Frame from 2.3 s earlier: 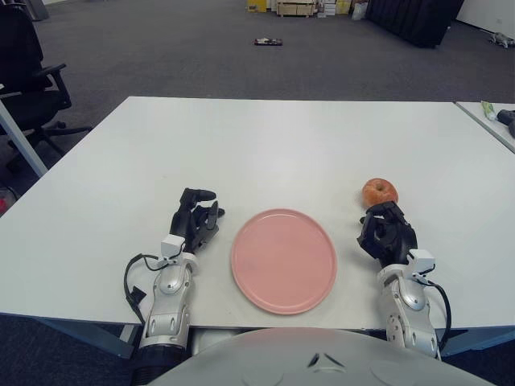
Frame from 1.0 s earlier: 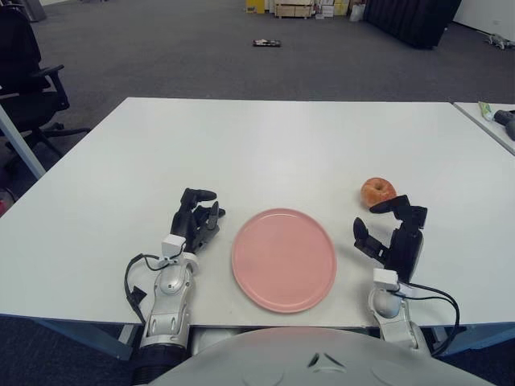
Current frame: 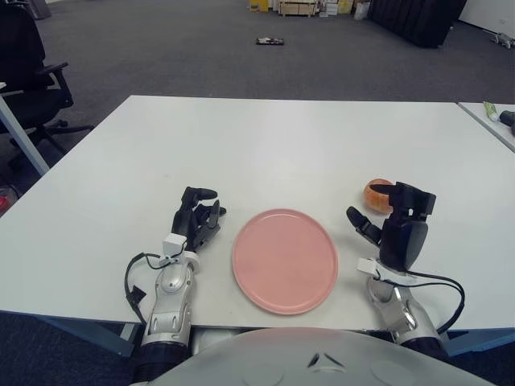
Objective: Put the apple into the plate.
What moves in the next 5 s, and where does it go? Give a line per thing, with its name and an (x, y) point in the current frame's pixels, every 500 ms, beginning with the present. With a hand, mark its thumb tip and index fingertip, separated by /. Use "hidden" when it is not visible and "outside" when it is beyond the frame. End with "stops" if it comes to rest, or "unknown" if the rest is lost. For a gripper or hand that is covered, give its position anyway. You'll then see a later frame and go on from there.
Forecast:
red apple: (379, 195) (379, 195) (379, 195) (379, 195) (379, 195) (379, 195) (379, 195) (378, 195) (377, 198) (379, 201) (385, 204)
right robot hand: (349, 209)/(371, 187) (345, 215)/(381, 175) (340, 218)/(380, 171) (344, 214)/(387, 170) (351, 201)/(395, 158) (358, 184)/(402, 143) (360, 172)/(402, 132) (352, 169)/(385, 131) (342, 181)/(365, 143) (343, 196)/(364, 154) (348, 203)/(375, 159)

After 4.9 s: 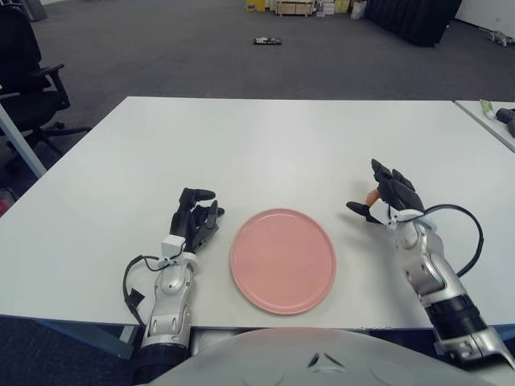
red apple: (381, 203) (384, 203) (383, 201) (382, 198) (381, 195) (377, 191) (375, 190) (373, 189) stops
right robot hand: (348, 204)/(373, 160) (352, 202)/(382, 159) (357, 201)/(391, 159) (364, 210)/(401, 175) (365, 210)/(402, 180) (362, 207)/(398, 180) (358, 200)/(393, 169) (353, 194)/(388, 158) (348, 187)/(383, 147) (346, 186)/(384, 141) (342, 188)/(381, 142)

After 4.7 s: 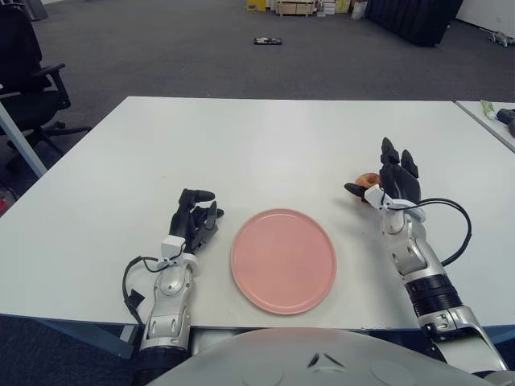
red apple: (371, 188) (370, 188) (368, 186) (365, 180) (365, 178) (369, 177) (372, 177) stops
right robot hand: (345, 185)/(385, 138) (341, 189)/(379, 144) (338, 192)/(373, 148) (338, 189)/(371, 149) (339, 186)/(375, 148) (345, 182)/(385, 150) (352, 183)/(380, 163) (355, 187)/(377, 162) (355, 185)/(379, 161) (355, 183)/(381, 160) (356, 180)/(382, 157)

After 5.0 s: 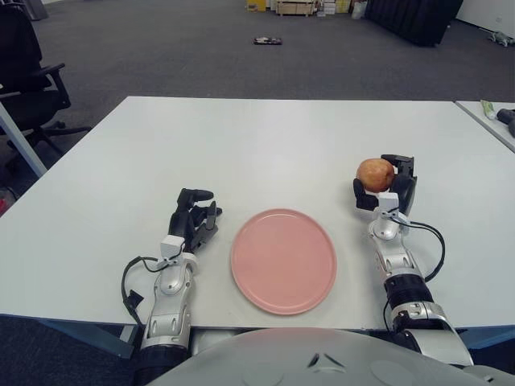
red apple: (375, 175) (371, 167) (332, 185) (311, 206) (295, 226) (290, 234) (286, 236) (285, 239) (278, 246) (270, 250) (274, 248)
right robot hand: (356, 180)/(382, 157) (351, 175)/(378, 146) (317, 204)/(329, 158) (303, 230)/(301, 182) (292, 254)/(278, 205) (289, 261)/(273, 214) (286, 263)/(267, 219) (285, 269)/(266, 219) (287, 282)/(264, 213) (291, 278)/(270, 199) (307, 241)/(306, 175)

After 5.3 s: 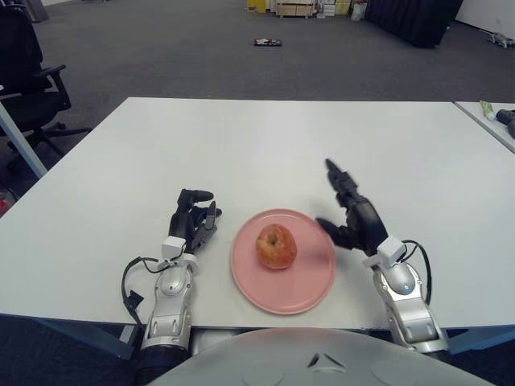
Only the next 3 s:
right robot hand: (317, 219)/(327, 160) (360, 187)/(364, 170) (364, 191)/(365, 187) (358, 202)/(360, 199) (355, 209)/(356, 206) stops

